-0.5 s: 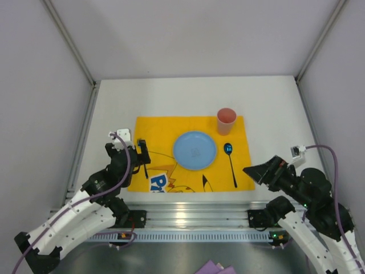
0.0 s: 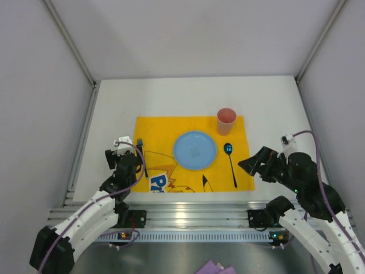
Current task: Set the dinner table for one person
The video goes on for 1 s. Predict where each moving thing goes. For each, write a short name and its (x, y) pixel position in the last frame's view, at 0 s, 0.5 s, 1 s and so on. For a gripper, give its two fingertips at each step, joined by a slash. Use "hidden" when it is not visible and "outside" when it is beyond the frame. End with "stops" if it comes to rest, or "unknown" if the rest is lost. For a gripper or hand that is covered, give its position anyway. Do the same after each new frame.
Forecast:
robot's left gripper: (115, 154)/(135, 150) (114, 146)/(132, 141) (116, 137)/(133, 133)
robot's right gripper: (240, 162)/(255, 167) (245, 163)/(262, 163) (245, 166)/(262, 168)

